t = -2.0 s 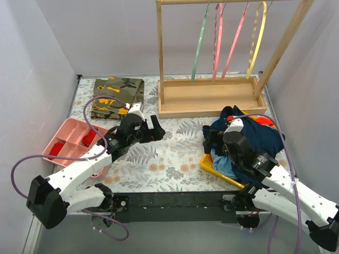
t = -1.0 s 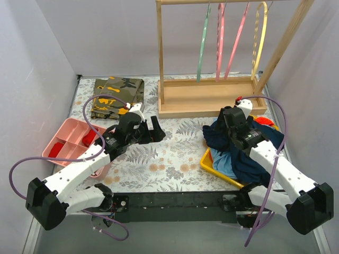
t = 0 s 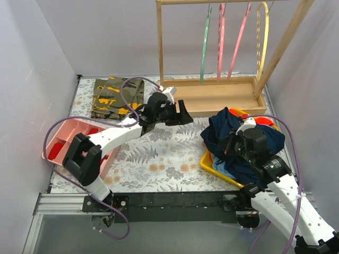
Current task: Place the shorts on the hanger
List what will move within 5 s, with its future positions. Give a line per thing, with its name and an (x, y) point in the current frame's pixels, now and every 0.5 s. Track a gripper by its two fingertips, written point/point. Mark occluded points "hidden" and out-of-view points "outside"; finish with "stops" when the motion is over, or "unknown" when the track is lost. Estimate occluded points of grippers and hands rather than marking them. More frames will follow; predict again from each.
navy blue shorts: (243, 145) (243, 146) (243, 144) (229, 141) (210, 137) (183, 134) (165, 139) (169, 157) stops
robot's left gripper: (182, 122)/(193, 121) (205, 124)/(214, 127) (214, 116)/(215, 116) (197, 100)/(198, 101) (169, 103)/(171, 103) (156, 89)/(158, 89) (159, 111)/(160, 112) (164, 144)/(175, 147) (144, 153)/(152, 152) (145, 153)/(151, 152) (147, 153)/(149, 153)
robot's right gripper: (220, 142)/(220, 142) (222, 145)/(222, 145) (228, 140)/(228, 140) (236, 119)/(237, 120) (207, 121)/(218, 120) (169, 144)/(183, 138) (176, 122)/(193, 117) (193, 146)/(208, 141) (192, 151)/(204, 145) (195, 159)/(206, 152) (198, 163)/(207, 157)

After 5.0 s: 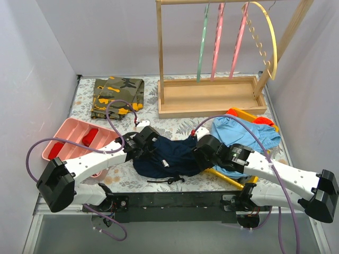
navy blue shorts: (169, 157) (169, 132) (157, 105) (163, 146) stops
robot's left gripper: (147, 153)/(149, 153) (135, 104)/(136, 103) (114, 70)/(116, 70) (143, 144)/(144, 144) (153, 134)/(165, 134) (174, 54)/(190, 55) (181, 39)/(197, 41) (192, 46)/(209, 48) (195, 49)/(204, 51) (197, 46)/(201, 46) (198, 42)/(201, 43)
robot's right gripper: (198, 163)/(207, 157) (197, 117)/(197, 117) (204, 86)/(204, 86) (204, 145)/(204, 145) (200, 140)/(206, 140) (200, 142)/(207, 141) (200, 143)/(206, 142) (200, 146)/(206, 145) stops

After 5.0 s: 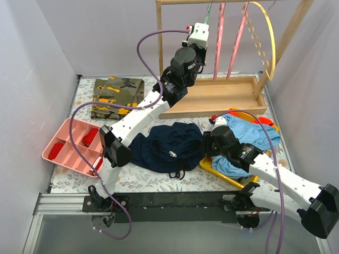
navy blue shorts: (163, 147) (163, 147) (163, 147) (163, 147) (163, 147) (163, 147) (163, 147) (163, 147) (163, 147) (162, 144) (160, 134)
green hanger: (202, 40) (199, 40) (190, 40) (169, 55) (149, 121) (154, 150) (156, 150) (157, 147) (157, 149) (155, 147) (149, 134)
robot's left gripper: (198, 42)/(201, 43) (195, 41)/(198, 41) (187, 45)/(191, 46) (159, 67)/(163, 68) (137, 131)/(140, 132) (141, 151)/(143, 153) (146, 151)/(148, 153) (144, 151)/(146, 153) (145, 153)/(147, 155) (147, 154)/(149, 156) (130, 144)/(132, 146)
robot's right gripper: (200, 147)/(206, 146) (200, 148)/(206, 147) (200, 148)/(206, 147) (201, 145)/(207, 144) (202, 145)/(210, 143) (201, 147)/(207, 145) (197, 136)/(197, 136) (197, 134)/(200, 133) (197, 142)/(204, 140) (199, 138)/(199, 138) (176, 98)/(176, 98)

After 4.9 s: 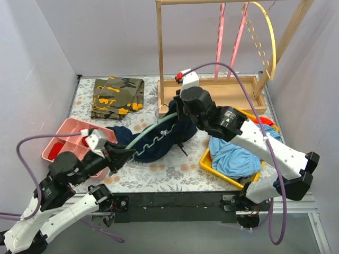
navy blue shorts: (160, 134) (159, 134) (157, 135) (160, 130) (164, 129) (165, 130) (166, 131) (166, 132) (167, 132) (166, 132) (163, 132)
green hanger: (150, 135) (147, 131) (146, 131) (147, 128) (148, 127) (150, 129) (151, 131) (152, 131) (151, 130) (151, 132) (155, 143)
robot's left gripper: (134, 147)/(136, 150) (123, 141)/(125, 144) (132, 141)/(135, 144) (135, 139)/(138, 142) (135, 139)/(138, 141) (138, 141)/(140, 144) (139, 142)/(142, 144) (140, 142)/(142, 145) (139, 141)/(141, 143) (139, 141)/(141, 143) (141, 137)/(150, 145)
robot's right gripper: (178, 104)/(178, 104) (181, 100)/(181, 100) (167, 102)/(167, 102) (167, 115)/(177, 109) (177, 102)/(190, 98) (170, 102)/(183, 100) (173, 107)/(187, 103) (167, 96)/(183, 95) (170, 96)/(184, 100) (164, 106)/(174, 111) (166, 114)/(169, 116)

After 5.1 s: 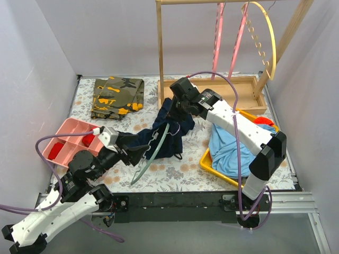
navy blue shorts: (162, 132) (162, 129) (164, 128) (165, 127) (162, 118) (162, 117) (163, 118) (166, 116) (168, 115) (162, 129) (165, 149)
green hanger: (155, 146) (163, 143) (166, 142) (166, 141) (166, 125) (168, 121) (172, 120) (174, 118) (175, 115) (173, 119) (170, 140)
robot's left gripper: (139, 135)/(149, 144) (136, 148)/(143, 146) (143, 152)/(152, 150) (148, 143)/(151, 143) (151, 146)/(153, 146) (149, 157)/(150, 156) (154, 160)/(155, 160) (156, 160)/(157, 160) (164, 138)/(165, 138) (158, 132)/(160, 133) (157, 162)/(158, 163)
robot's right gripper: (166, 117)/(169, 118) (168, 112)/(171, 113) (170, 111)/(173, 111) (171, 110)/(174, 110) (173, 95)/(176, 96) (178, 90)/(181, 90) (181, 88)/(185, 89) (184, 85)/(188, 86) (181, 85)/(185, 86) (178, 95)/(181, 96) (173, 116)/(176, 116)

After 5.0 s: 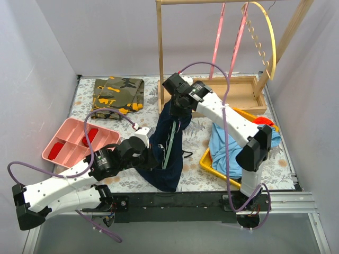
navy blue shorts: (165, 149) (165, 150) (165, 150) (163, 150) (162, 150) (162, 150) (161, 150) (162, 147) (161, 147) (158, 150) (158, 150)
green hanger: (169, 140) (170, 140) (169, 142) (168, 143) (167, 143) (167, 143) (168, 142) (165, 139) (162, 140) (163, 144) (162, 146)
pink hanger: (218, 40) (216, 36) (214, 35) (213, 35) (213, 35) (214, 36) (214, 39) (217, 40) (217, 41) (220, 41) (227, 42)
robot's left gripper: (156, 162)/(158, 163) (163, 156)/(166, 157) (152, 160)/(162, 162) (151, 178)/(163, 180) (151, 170)/(164, 173) (158, 168)/(166, 171) (161, 166)/(165, 167) (159, 162)/(162, 164) (153, 163)/(156, 164) (152, 166)/(155, 168) (151, 168)/(155, 170)
robot's right gripper: (173, 115)/(176, 115) (173, 120)/(176, 120) (172, 123)/(175, 124) (171, 125)/(174, 125) (171, 125)/(173, 125) (170, 125)/(173, 126) (168, 124)/(175, 126) (159, 114)/(175, 115) (157, 114)/(173, 113) (162, 119)/(178, 120) (167, 116)/(182, 119)

